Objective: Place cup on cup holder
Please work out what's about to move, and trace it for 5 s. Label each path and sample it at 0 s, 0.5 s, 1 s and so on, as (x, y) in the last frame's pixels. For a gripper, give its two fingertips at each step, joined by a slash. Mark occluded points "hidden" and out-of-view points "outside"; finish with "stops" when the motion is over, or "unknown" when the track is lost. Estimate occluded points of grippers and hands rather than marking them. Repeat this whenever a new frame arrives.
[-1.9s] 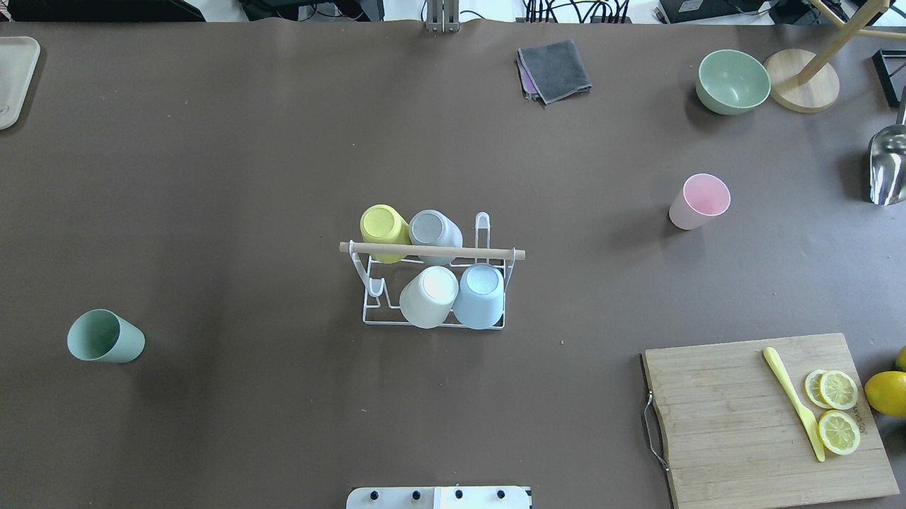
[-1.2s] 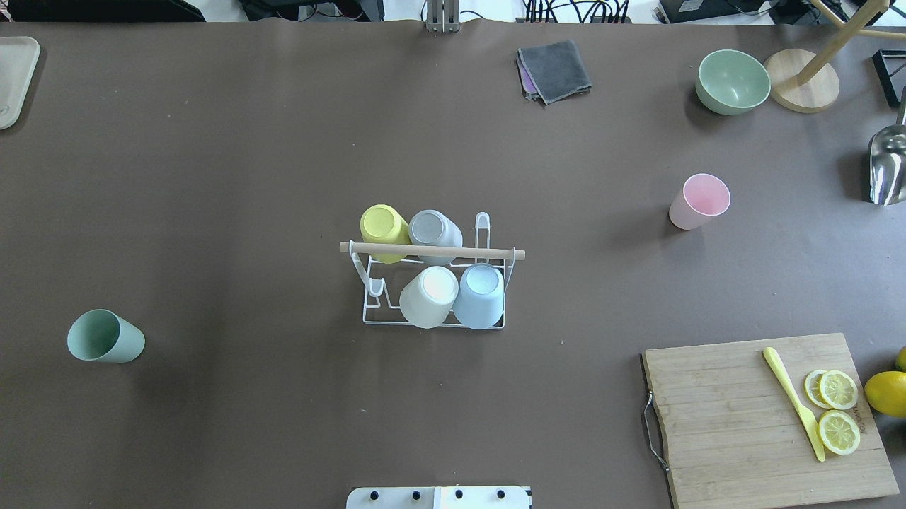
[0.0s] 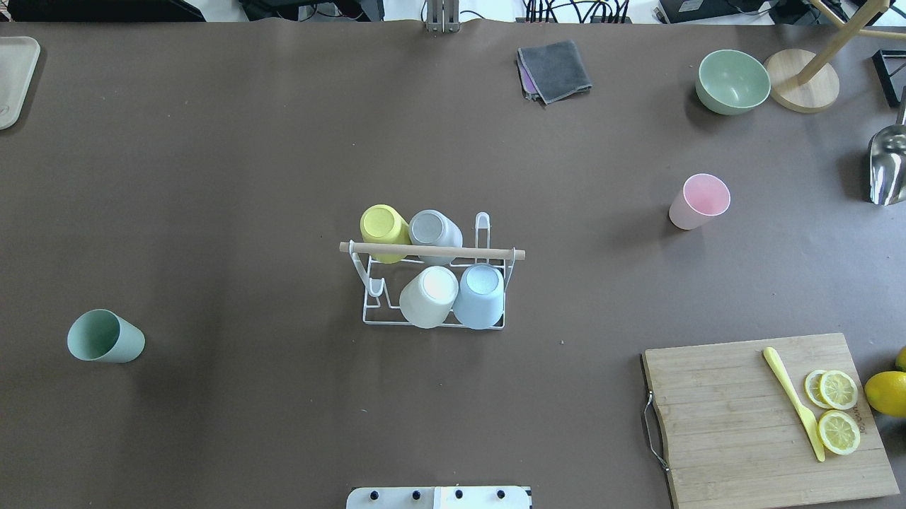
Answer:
robot's left gripper: outside outside outside outside outside outside outside/(49, 217) (34, 234)/(85, 250) (66, 266)/(116, 282) (83, 292)/(132, 311) (75, 297)/(122, 320)
robot's right gripper: outside outside outside outside outside outside (901, 117)/outside (783, 98)/(835, 91) (707, 88)/(755, 81) (671, 85)/(717, 76) (668, 96)/(715, 87)

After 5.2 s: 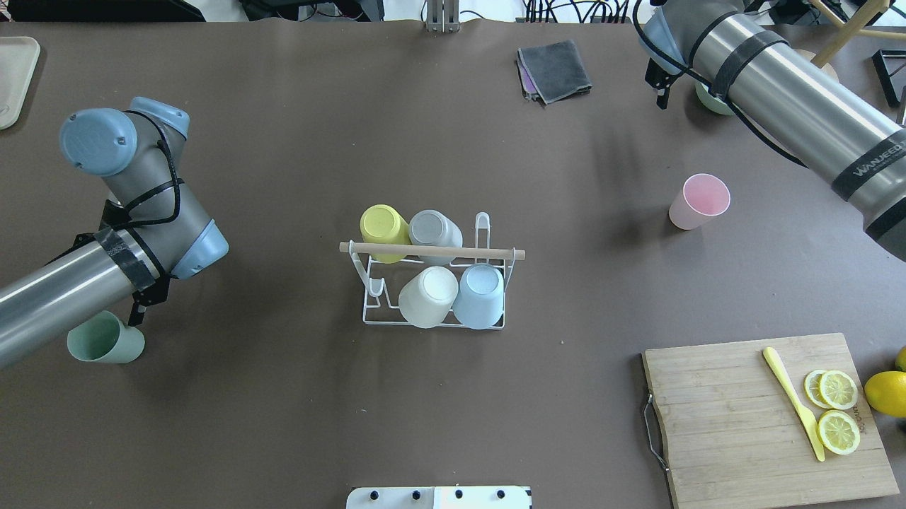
mint green cup: (105, 336) (105, 336) (105, 336) (107, 336) (108, 337) (107, 338) (107, 339) (104, 333) (100, 312) (101, 284) (127, 261)
robot's left gripper: (82, 301)/(130, 323) (87, 308)/(135, 330) (80, 315)/(128, 339) (76, 322)/(124, 346) (81, 331)/(127, 357) (76, 331)/(123, 358) (75, 332)/(119, 358) (76, 338)/(112, 359) (64, 309)/(99, 328) (71, 281)/(100, 305) (93, 266)/(121, 290)
robot's right gripper: (663, 109)/(710, 98) (653, 148)/(697, 135) (651, 168)/(694, 154) (653, 177)/(695, 163) (657, 190)/(701, 178) (659, 203)/(701, 190) (662, 204)/(705, 190) (667, 207)/(710, 192) (668, 217)/(711, 202) (668, 219)/(711, 204) (672, 220)/(705, 207)

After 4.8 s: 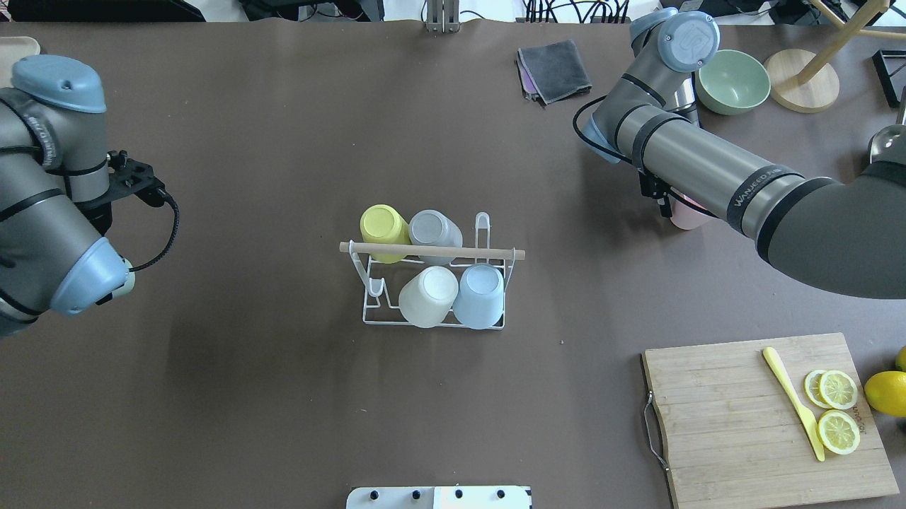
mint green cup: (106, 271) (164, 243) (183, 210) (203, 179) (281, 204) (316, 233) (338, 273) (350, 282) (347, 270) (349, 260) (358, 259)
pink cup: (699, 201) (698, 197) (694, 165) (705, 112) (740, 110) (757, 130) hidden (677, 64) (664, 64) (631, 86) (596, 94)
robot's left gripper: (75, 273)/(103, 299) (146, 238)/(172, 261) (179, 207)/(200, 235) (205, 169)/(227, 204) (280, 186)/(309, 221) (315, 218)/(348, 256) (338, 265)/(375, 301) (340, 267)/(379, 299) (335, 253)/(377, 280) (338, 243)/(379, 268) (347, 245)/(388, 269)
robot's right gripper: (669, 219)/(709, 204) (675, 216)/(706, 205) (673, 189)/(705, 177) (681, 128)/(715, 117) (719, 128)/(753, 115) (723, 142)/(754, 128) (702, 104)/(733, 84) (662, 74)/(693, 53) (630, 61)/(659, 43) (606, 82)/(632, 66) (575, 85)/(600, 70)

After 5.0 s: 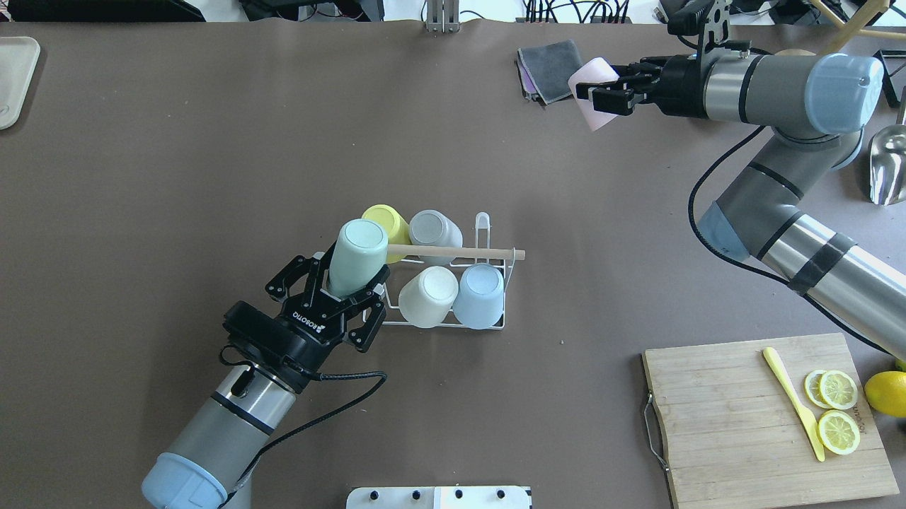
mint green cup: (357, 259) (371, 263) (373, 271) (373, 281) (374, 289) stops
pink cup: (597, 93) (576, 97) (548, 110) (520, 123) (496, 138) (497, 162) (501, 160) (496, 170) (490, 181) (487, 189) (484, 195)
robot's left gripper: (346, 245)/(387, 269) (360, 249)/(400, 272) (361, 251)/(400, 273) (350, 252)/(403, 282) (344, 246)/(400, 279) (322, 234)/(381, 276) (330, 229)/(388, 271) (339, 227)/(396, 265) (307, 168)/(359, 202) (244, 128)/(290, 154) (121, 115)/(167, 127)
robot's right gripper: (577, 87)/(602, 71) (556, 88)/(579, 70) (521, 88)/(543, 71) (491, 89)/(512, 74) (478, 130)/(494, 112) (482, 156)/(494, 132) (486, 154)/(498, 127) (483, 165)/(495, 136) (475, 175)/(488, 147) (469, 185)/(482, 157) (465, 195)/(479, 166)

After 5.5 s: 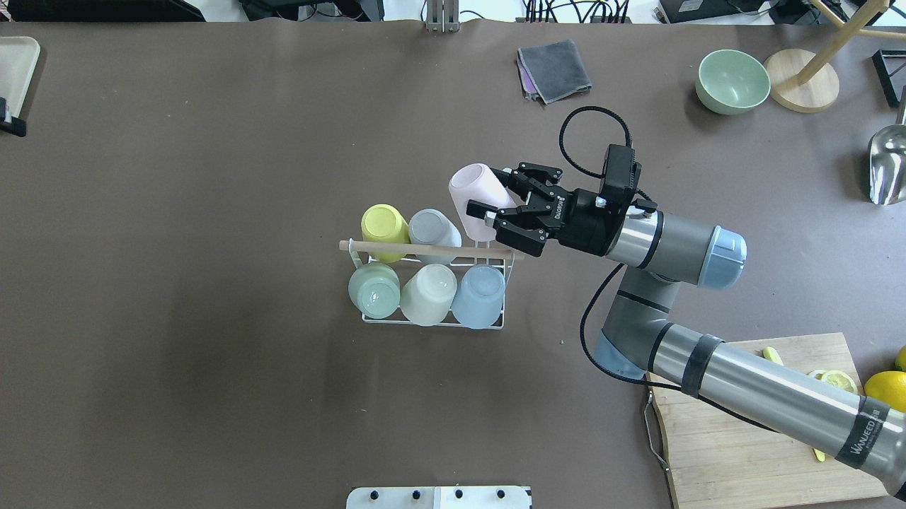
pink cup: (481, 202) (481, 209) (481, 210) (484, 200) (485, 200) (483, 206) (481, 212) (482, 213) (483, 213) (483, 213) (482, 227)
robot's left gripper: outside/(24, 128) outside outside outside outside outside outside outside outside stops

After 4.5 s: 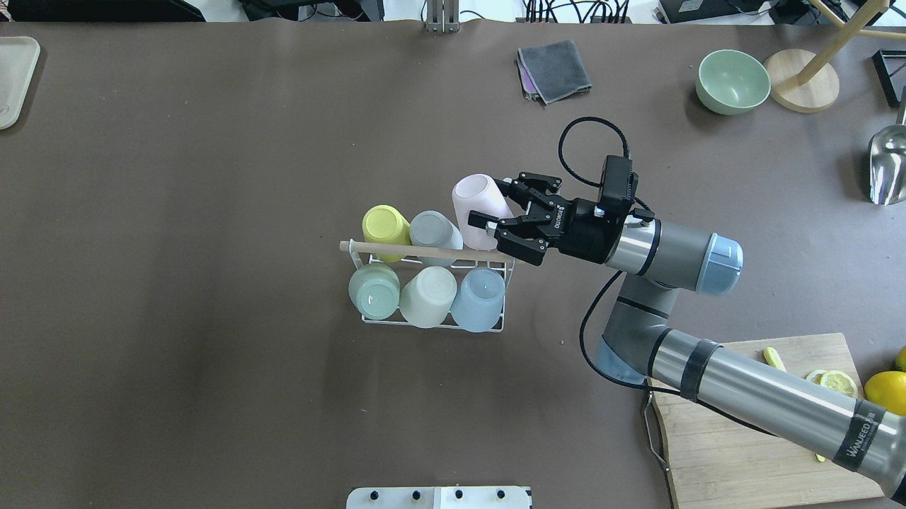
robot's right gripper: (466, 211)/(479, 180) (469, 216)/(487, 174) (473, 206)/(491, 164) (483, 142)/(508, 103) (497, 89)/(532, 67) (556, 112)/(600, 101) (657, 123)/(706, 125) (747, 177)/(801, 179) (872, 223)/outside outside outside

